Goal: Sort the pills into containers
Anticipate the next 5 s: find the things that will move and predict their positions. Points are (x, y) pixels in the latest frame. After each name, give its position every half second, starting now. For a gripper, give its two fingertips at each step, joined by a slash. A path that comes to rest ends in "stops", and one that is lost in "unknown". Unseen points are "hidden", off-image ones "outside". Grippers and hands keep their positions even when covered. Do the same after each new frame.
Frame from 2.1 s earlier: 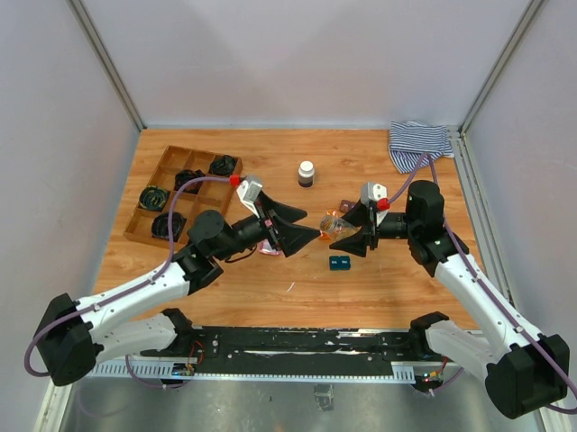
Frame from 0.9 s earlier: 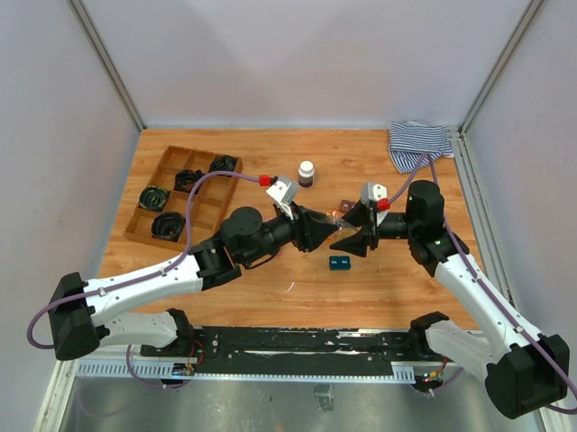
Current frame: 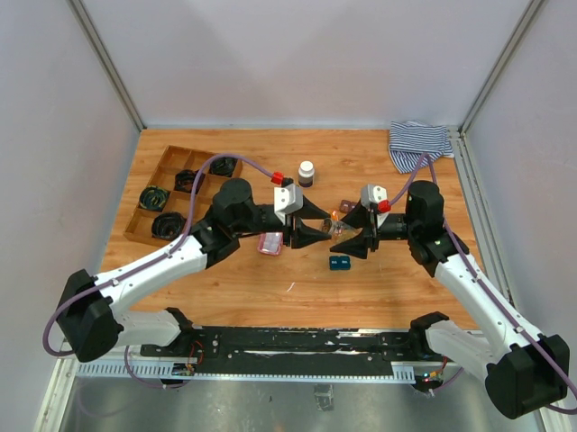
robot's left gripper: (330, 219)/(332, 238) (317, 212)/(322, 244) (310, 213)/(325, 227) (320, 212)/(338, 225) (330, 222)/(335, 227) (330, 220)/(333, 232) (315, 196)/(326, 230) (314, 208)/(330, 224) (318, 205)/(338, 217) (325, 210)/(339, 219) (326, 213)/(338, 221)

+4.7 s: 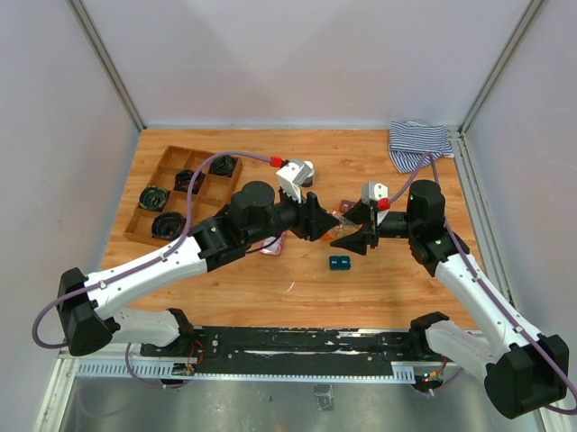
robot's left gripper: (326, 212)/(339, 219) (326, 214)/(338, 222) (329, 218)/(338, 225) (328, 221)/(333, 234) (315, 213)/(323, 249) (307, 215)/(321, 232) (318, 212)/(337, 223) (330, 215)/(340, 222) (330, 215)/(343, 231) (314, 212)/(333, 234) (324, 217)/(339, 229)

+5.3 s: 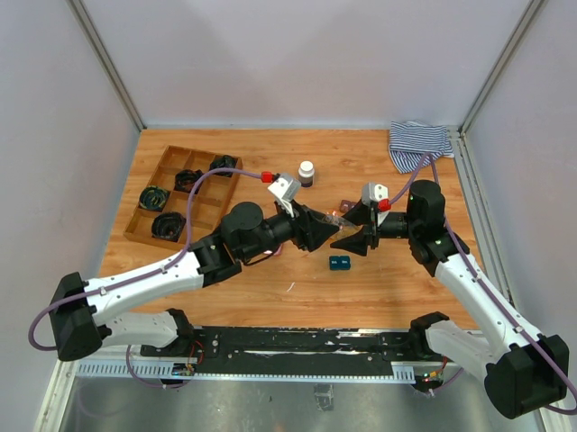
clear glass pill bottle: (340, 226) (341, 225) (342, 225) (339, 225) hidden hidden hidden (393, 206) stops
robot's left gripper: (326, 216)/(339, 226) (330, 216)/(341, 224) (331, 218)/(340, 225) (325, 214)/(334, 221) (343, 204)/(353, 210) (379, 197)/(390, 204) (386, 196)/(404, 210) (361, 191)/(380, 210) (320, 232)/(332, 258) (313, 234)/(321, 258) (317, 225)/(324, 246)
robot's right gripper: (331, 243)/(332, 224) (332, 241)/(333, 222) (333, 240)/(334, 222) (337, 244)/(341, 209) (397, 184)/(430, 167) (442, 171)/(478, 181) (437, 172)/(472, 182) (417, 179)/(450, 178) (357, 207)/(372, 189) (346, 219)/(356, 208) (346, 220)/(356, 211)

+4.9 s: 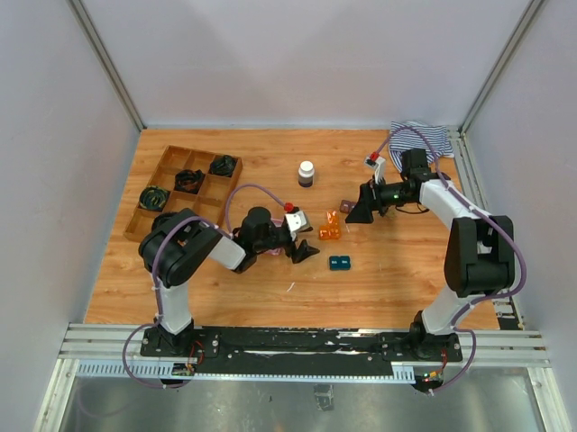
orange pill box: (330, 228) (330, 227) (331, 227) (332, 228) (331, 232) (331, 238) (332, 239) stops
robot's left gripper: (313, 229)/(320, 250) (321, 224)/(328, 243) (321, 225)/(329, 242) (325, 229)/(329, 240) (325, 235)/(328, 246) (325, 241)/(328, 252) stops
robot's right gripper: (346, 220)/(356, 211) (345, 220)/(355, 212) (344, 223)/(354, 216) (344, 224)/(353, 218) (343, 226)/(349, 224) (346, 227)/(347, 227) (339, 229)/(340, 229) (333, 228)/(334, 228) (336, 236)/(337, 235) (335, 246)/(336, 246) (335, 238)/(336, 237)

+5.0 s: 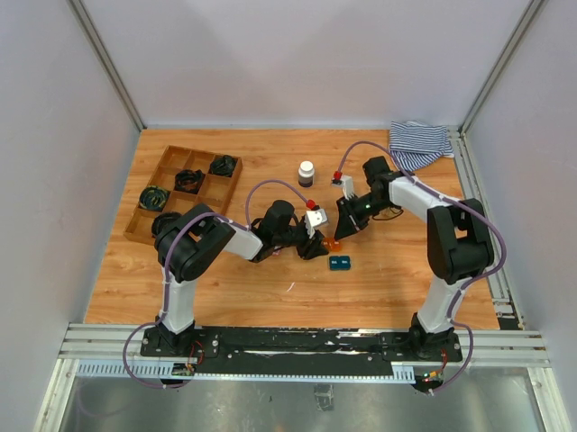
robot's left gripper: (326, 242)/(329, 253) (326, 242)/(329, 253) (326, 242)/(329, 252) (326, 242)/(330, 252) (326, 242)/(330, 252) (327, 241)/(331, 251) (327, 240)/(331, 251) (327, 240)/(331, 251) (317, 224)/(331, 247) (288, 195)/(302, 215) (255, 167)/(267, 195)
robot's right gripper: (335, 238)/(336, 237) (335, 244)/(335, 244) (335, 230)/(335, 229) (336, 240)/(336, 240) (336, 233)/(337, 232) (338, 241)/(338, 241) (336, 236)/(336, 235) (337, 244)/(339, 243) (347, 224)/(352, 213) (382, 191)/(411, 158) (404, 175)/(445, 143)

